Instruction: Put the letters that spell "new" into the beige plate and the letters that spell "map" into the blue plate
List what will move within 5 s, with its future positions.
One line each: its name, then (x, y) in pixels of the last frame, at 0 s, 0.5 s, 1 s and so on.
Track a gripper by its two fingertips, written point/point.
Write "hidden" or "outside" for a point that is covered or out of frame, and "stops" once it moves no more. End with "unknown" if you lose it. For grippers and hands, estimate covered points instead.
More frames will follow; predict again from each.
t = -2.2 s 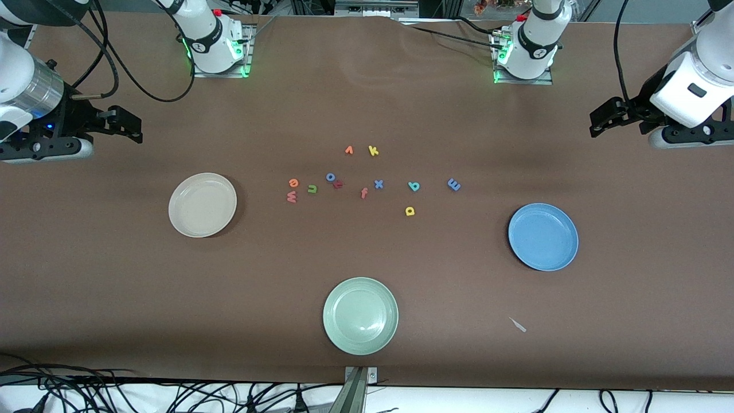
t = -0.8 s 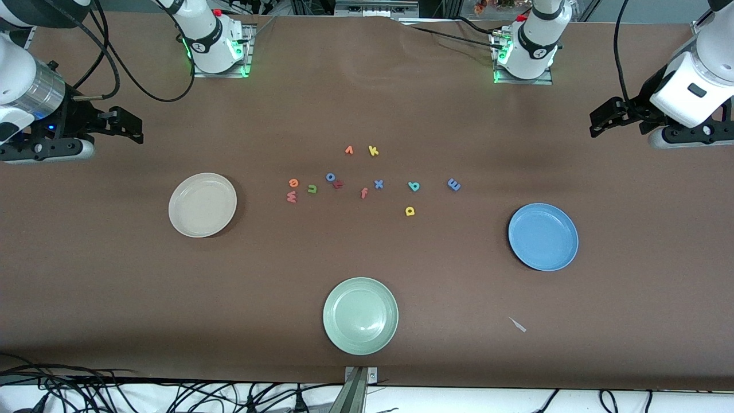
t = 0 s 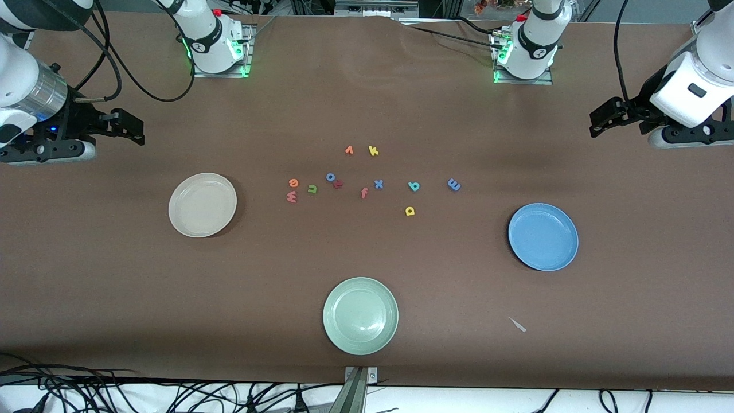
robot's left gripper: (593, 132)/(639, 129) (593, 132)/(639, 129) (593, 132)/(638, 129) (583, 133)/(629, 132) (523, 158)/(563, 152) (477, 188)/(508, 174) (449, 190)/(474, 174) (441, 189)/(458, 176) (446, 186)/(452, 181) (455, 188)/(462, 184) (489, 210)/(497, 206)
robot's right gripper: (98, 145)/(142, 141) (98, 145)/(142, 142) (98, 145)/(142, 142) (126, 158)/(167, 156) (201, 163)/(237, 164) (242, 168)/(273, 172) (264, 172)/(293, 176) (273, 175)/(301, 179) (278, 177)/(303, 181) (284, 179)/(301, 182) (288, 181)/(297, 182)

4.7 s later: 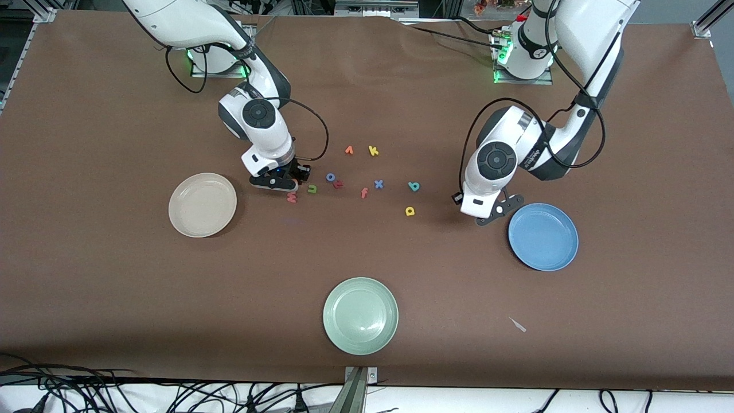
robot's left gripper: (468, 196)/(476, 192) (511, 218)/(520, 216) (538, 238)/(547, 236) (518, 240)/(547, 237) (465, 219)/(496, 211) (411, 197)/(440, 187) (406, 190)/(428, 183) (403, 187)/(423, 181) (409, 186)/(417, 184) (443, 197)/(452, 194) (514, 215)/(524, 214)
robot's right gripper: (286, 180)/(300, 182) (288, 182)/(296, 184) (252, 192)/(261, 193) (198, 196)/(209, 196) (221, 190)/(244, 191) (264, 194)/(286, 197) (286, 195)/(307, 198) (284, 196)/(303, 198) (289, 195)/(299, 196) (275, 201)/(283, 201) (220, 192)/(229, 192)

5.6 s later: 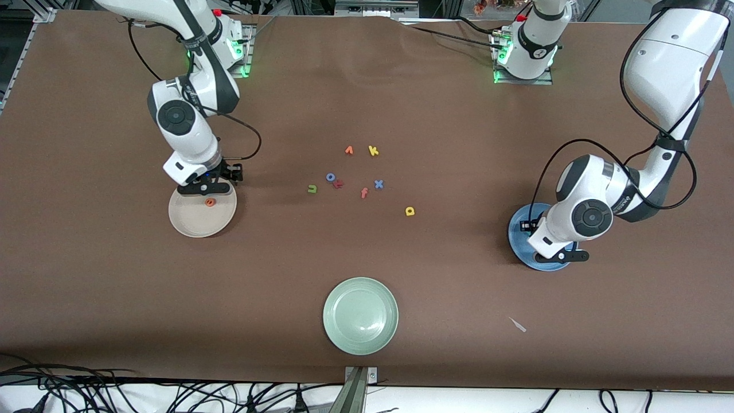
green letter n: (312, 188) hidden hidden hidden hidden hidden hidden (224, 193) stops
yellow letter a: (409, 211) hidden hidden hidden hidden hidden hidden hidden hidden hidden (531, 216)
robot's left gripper: (527, 227)/(548, 226) (468, 217)/(500, 214) (412, 203)/(442, 206) (403, 209)/(430, 211) (401, 211)/(424, 212) (407, 213)/(416, 213) (452, 218)/(462, 218) (538, 228)/(549, 230) (533, 219)/(552, 223) (536, 213)/(574, 221) (566, 197)/(613, 203)
robot's right gripper: (213, 184)/(236, 183) (271, 180)/(293, 182) (295, 186)/(317, 189) (303, 189)/(321, 192) (301, 194)/(309, 195) (243, 198)/(252, 198) (204, 191)/(215, 190) (191, 192)/(223, 191) (166, 191)/(205, 190) (129, 182)/(172, 180) (91, 150)/(136, 147)

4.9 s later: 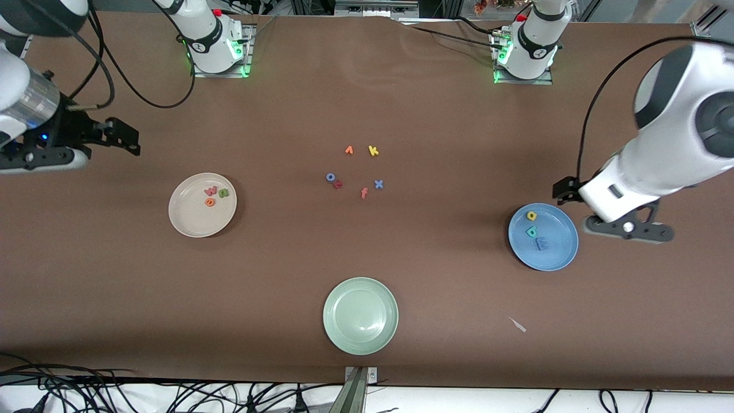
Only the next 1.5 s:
robot's left gripper: (561, 200)/(607, 206) (603, 175)/(652, 174) (602, 150)/(651, 150) (602, 143)/(649, 145)
robot's right gripper: (93, 154)/(137, 151) (88, 137)/(132, 133) (85, 136)/(131, 132) (82, 133)/(128, 129)

